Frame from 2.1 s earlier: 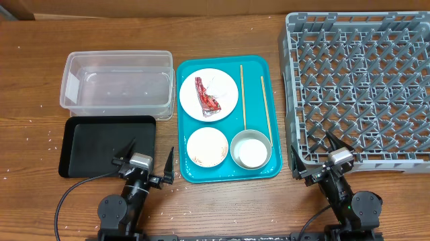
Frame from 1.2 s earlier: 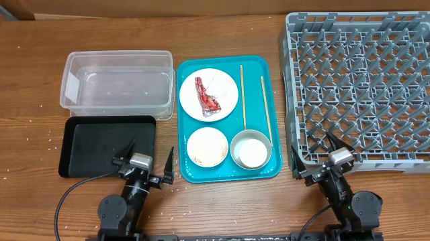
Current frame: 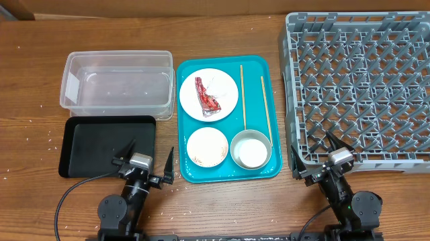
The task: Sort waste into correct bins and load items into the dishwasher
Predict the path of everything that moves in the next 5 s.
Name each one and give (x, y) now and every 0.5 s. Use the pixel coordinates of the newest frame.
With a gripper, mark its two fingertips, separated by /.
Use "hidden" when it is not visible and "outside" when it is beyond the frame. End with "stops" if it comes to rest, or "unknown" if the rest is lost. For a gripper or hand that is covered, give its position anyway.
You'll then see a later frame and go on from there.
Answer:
white cup: (253, 153) (253, 153) (253, 153) (253, 153) (253, 153) (253, 153) (250, 152) (245, 141) (238, 127) stops
robot's left gripper: (137, 138)/(172, 148) (131, 139)/(167, 146) (136, 139)/(171, 147) (136, 130)/(173, 145) (155, 110)/(187, 114) (210, 134)/(238, 140) (233, 149)/(241, 151) (233, 134)/(233, 134) (227, 127)/(227, 127) stops
robot's right gripper: (291, 146)/(325, 131) (291, 146)/(325, 131) (291, 145)/(325, 132) (301, 146)/(331, 136) (306, 136)/(341, 133) (297, 131)/(329, 136) (298, 129)/(328, 138) (298, 128)/(328, 136) (264, 137)/(279, 118) (238, 145)/(244, 127) (237, 145)/(243, 126)

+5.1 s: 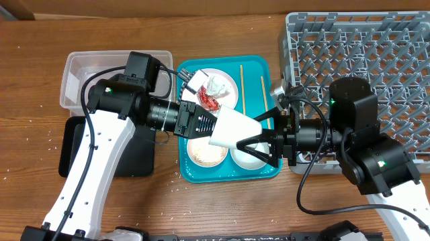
white cup: (235, 128) (274, 122) (302, 121) (316, 126) (325, 129) (325, 127) (324, 126) stops
robot's left gripper: (227, 128)/(228, 128) (219, 129)/(231, 130) (214, 130)/(230, 131) (213, 130)/(230, 131) (205, 132)/(226, 133) (202, 133)/(224, 133) (201, 133)/(224, 133) (200, 132)/(223, 133) (199, 136)/(223, 137) (200, 136)/(225, 139) (194, 138)/(223, 141)
robot's right gripper: (237, 144)/(243, 126) (251, 141)/(264, 128) (322, 127)/(342, 136) (313, 124)/(340, 135) (318, 104)/(342, 113) (332, 134)/(336, 136) (333, 142)/(333, 142) (334, 119)/(337, 120) (331, 106)/(335, 108) (329, 128)/(329, 128) (312, 101)/(340, 112)

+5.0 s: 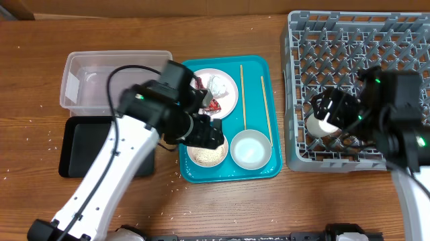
red wrapper: (207, 98) (207, 98) (207, 98) (206, 99) (202, 99) (183, 94) (165, 90) (154, 87) (160, 88) stops
crumpled white napkin: (217, 86) (217, 86) (217, 86) (217, 86) (217, 86) (217, 86) (217, 86) hidden hidden (128, 97) (128, 97)
robot's left gripper: (194, 138)/(223, 141) (215, 137)/(232, 137) (196, 112)/(223, 109) (192, 108)/(211, 106) (193, 108)/(193, 108) (141, 88)/(151, 84) (165, 69)/(188, 66) (203, 87)/(220, 92) (198, 82)/(198, 82) (122, 92)/(155, 83) (201, 119)/(219, 116)
robot's right gripper: (312, 101)/(340, 112) (307, 117)/(332, 126) (306, 120)/(331, 128) (306, 121)/(331, 129) (306, 121)/(331, 129) (305, 121)/(331, 129) (304, 121)/(332, 130) (304, 122)/(332, 131) (304, 122)/(332, 131) (303, 122)/(332, 131) (304, 127)/(333, 137)

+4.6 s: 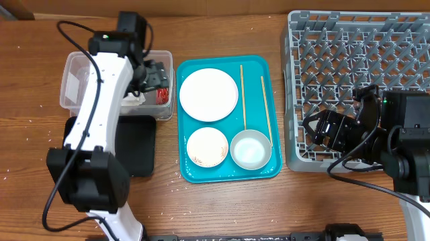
pinkish-white bowl: (208, 147) (203, 146) (197, 140) (171, 129) (135, 139) (121, 133) (136, 131) (164, 139) (193, 146) (199, 147) (199, 148)
rice: (208, 150) (203, 148) (197, 143) (170, 132) (130, 151) (118, 159) (117, 157) (116, 154) stops
robot's left gripper: (129, 94)/(160, 85) (207, 128)/(224, 125) (218, 143)/(218, 143) (187, 126)/(187, 126) (143, 143)/(143, 143) (123, 126)/(123, 126) (121, 123)/(121, 123) (206, 141)/(206, 141) (199, 137)/(216, 139) (148, 124)/(182, 123) (123, 133)/(169, 131)
robot's right gripper: (303, 123)/(332, 132) (304, 127)/(333, 137) (304, 128)/(333, 138) (304, 128)/(333, 138) (304, 128)/(333, 138) (304, 129)/(333, 138) (304, 129)/(333, 139) (304, 127)/(333, 137) (305, 126)/(332, 135) (270, 133)/(296, 132) (263, 120)/(294, 117)

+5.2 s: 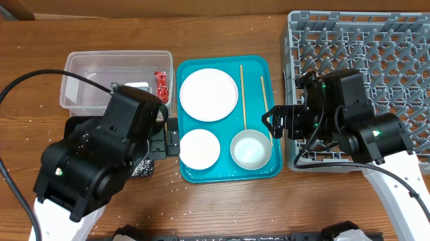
pale grey bowl: (251, 149) (251, 149) (251, 149) (251, 149) (251, 149) (251, 149) (251, 149) (251, 143) (278, 112) (268, 121) (252, 141)
wooden chopstick: (243, 100) (243, 100) (243, 100) (243, 100) (243, 100) (243, 100) (243, 100) (250, 96) (258, 95) stops
robot's left gripper: (126, 131)/(172, 129) (87, 116)/(133, 107) (108, 145)/(148, 144) (120, 148)/(155, 146) stops
robot's right gripper: (263, 120)/(294, 117) (263, 120)/(294, 117) (263, 119)/(294, 117) (263, 120)/(294, 117) (263, 119)/(294, 117) (247, 141)/(267, 137) (255, 141)/(269, 138) (271, 139)/(271, 139) (319, 98)/(319, 98) (280, 127)/(280, 127) (253, 143)/(270, 142)

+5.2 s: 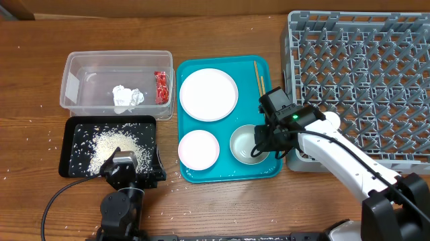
white cup: (325, 124) hidden hidden (341, 140) (337, 137) (332, 134) (325, 129) stops
robot's right gripper: (263, 143)/(267, 143) (291, 139)/(291, 139) (263, 114)/(274, 113) (282, 96)/(284, 96) (281, 78)/(283, 78) (286, 77)/(288, 77) (280, 81)/(289, 82) (257, 102)/(270, 100) (257, 106)/(267, 105) (260, 106)/(261, 105) (265, 110)/(265, 110)

